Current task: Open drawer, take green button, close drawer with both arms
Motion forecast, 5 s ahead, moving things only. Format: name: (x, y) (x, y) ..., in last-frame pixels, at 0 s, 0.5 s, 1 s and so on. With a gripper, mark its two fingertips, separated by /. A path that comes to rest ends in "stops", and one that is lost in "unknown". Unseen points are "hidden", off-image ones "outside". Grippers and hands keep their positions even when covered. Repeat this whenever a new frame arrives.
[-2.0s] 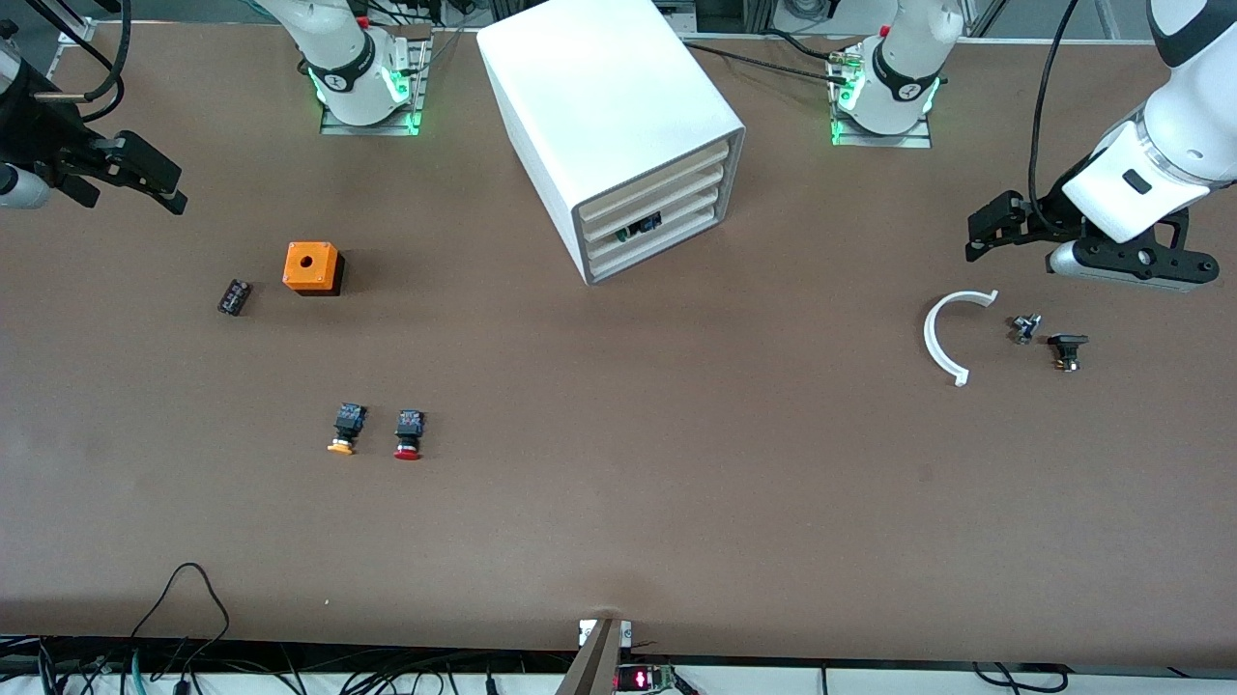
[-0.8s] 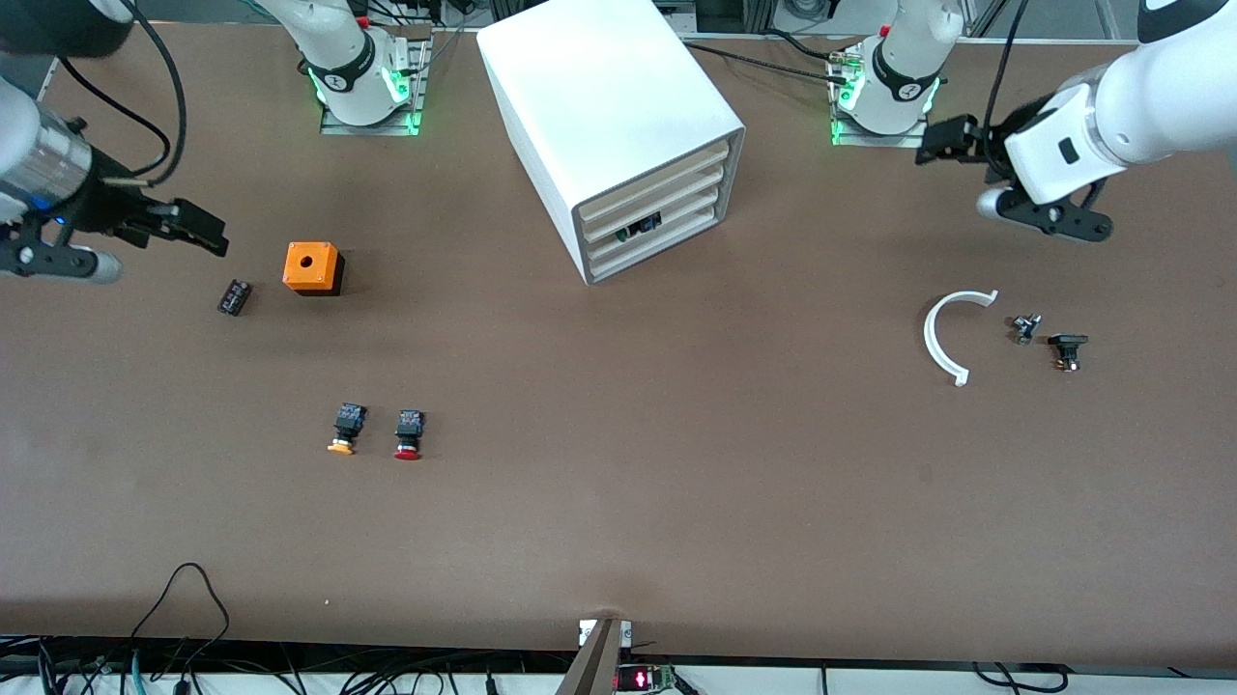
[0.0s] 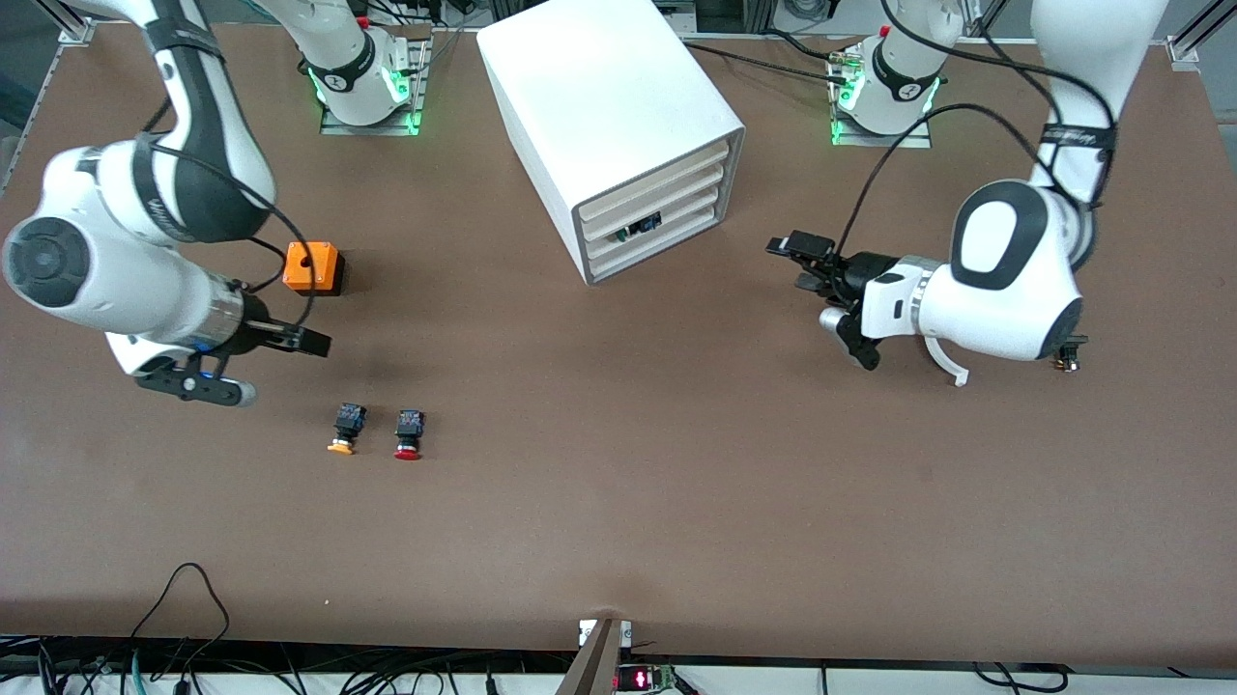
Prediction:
green push button: (640, 228) (640, 228) (640, 228) (640, 228) (646, 240) (656, 261) (666, 281) (682, 304) (687, 314) (685, 316) (678, 321)
white drawer: (618, 174) (618, 174) (618, 174) (618, 174) (626, 185) (637, 202) (649, 220) (663, 243) (669, 251) stops
robot's left gripper: (768, 246)/(794, 278) (728, 232)/(739, 264) (691, 220)/(695, 239) (682, 212)/(684, 230) (672, 213)/(673, 218) (674, 216)/(675, 221) (697, 261)/(698, 265) (722, 301)/(724, 305) (738, 305)/(744, 320) (808, 295)/(828, 318) (856, 302)/(889, 328)
robot's right gripper: (266, 337)/(324, 350) (342, 342)/(393, 367) (372, 343)/(421, 370) (403, 360)/(454, 386) (424, 368)/(474, 396) (460, 375)/(508, 408) (508, 380)/(551, 419) (582, 351)/(624, 388) (645, 304)/(687, 339) (667, 298)/(705, 332) (676, 302)/(709, 334)

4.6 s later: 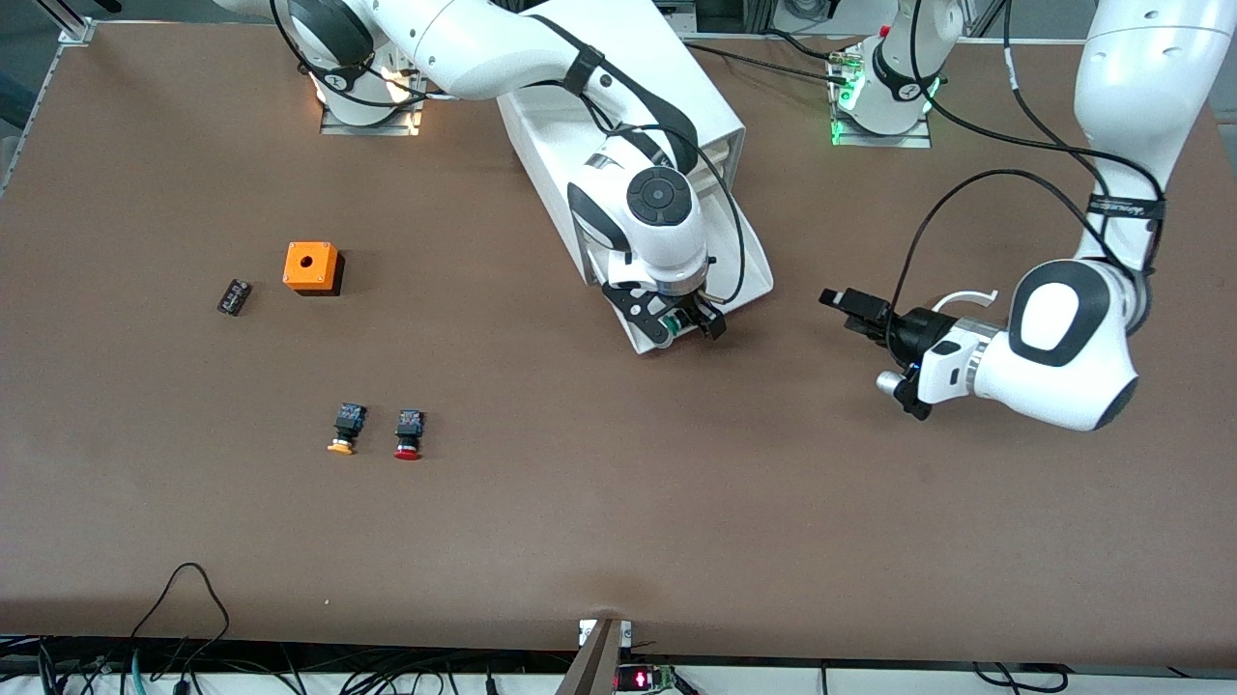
green push button: (684, 317) (676, 322) (668, 328) (642, 343) (547, 396) (516, 407) (484, 418) (463, 428) stops
white drawer: (669, 251) (669, 251) (669, 251) (669, 251) (669, 251) (669, 251) (669, 251) (666, 245) (652, 221) (633, 192) (625, 182)
robot's left gripper: (820, 296)/(843, 320) (863, 300)/(898, 327) (922, 307)/(977, 337) (935, 344)/(997, 374) (871, 385)/(933, 387) (751, 386)/(800, 370) (717, 358)/(762, 338) (703, 334)/(748, 315) (687, 294)/(734, 278) (666, 266)/(713, 252) (648, 247)/(694, 230)
robot's right gripper: (668, 297)/(706, 332) (678, 304)/(709, 332) (684, 307)/(703, 326) (642, 339)/(666, 355) (518, 390)/(548, 397) (451, 418)/(480, 416) (449, 432)/(475, 424) (447, 433)/(473, 425) (408, 445)/(457, 433) (296, 428)/(356, 420) (209, 390)/(278, 384)

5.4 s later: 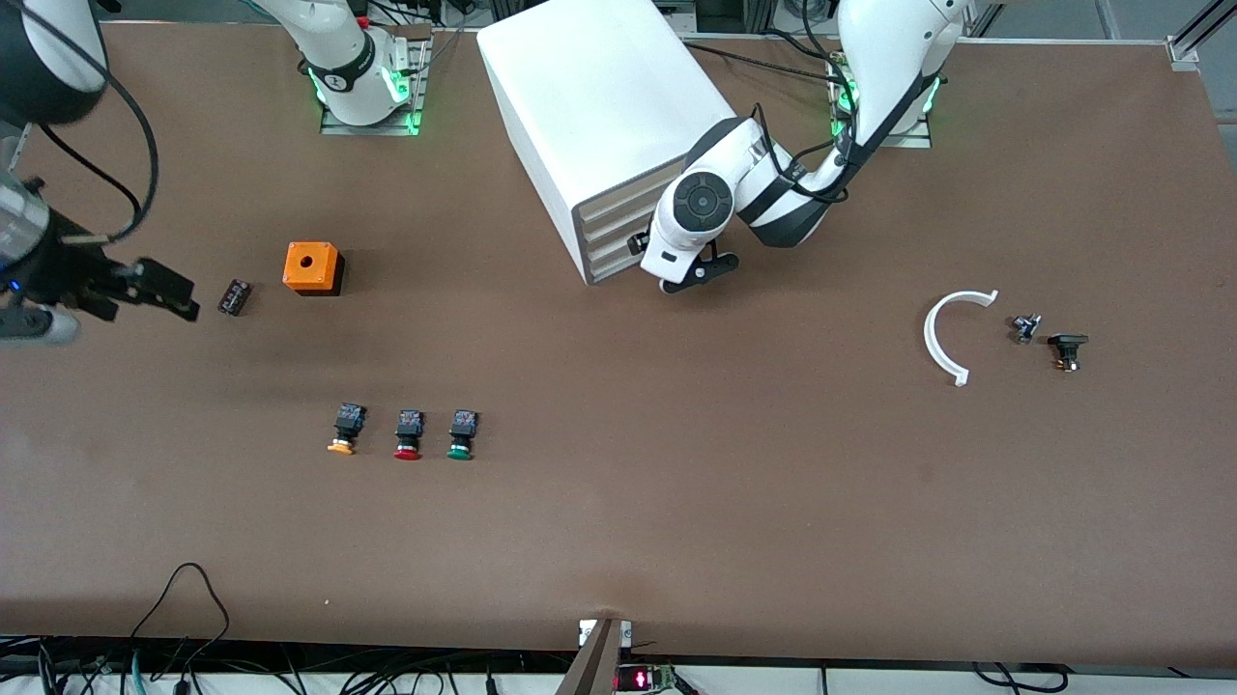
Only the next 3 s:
robot's left gripper: (645, 244)/(690, 225) (648, 241)/(695, 223) (722, 261)/(783, 251) (837, 262)/(910, 267) (980, 246)/(1054, 265) (1000, 260)/(1076, 272) (1002, 247)/(1078, 257)
robot's right gripper: (117, 313)/(192, 313) (112, 231)/(188, 235) (111, 205)/(187, 210) (115, 198)/(191, 209) (106, 203)/(182, 214) stops

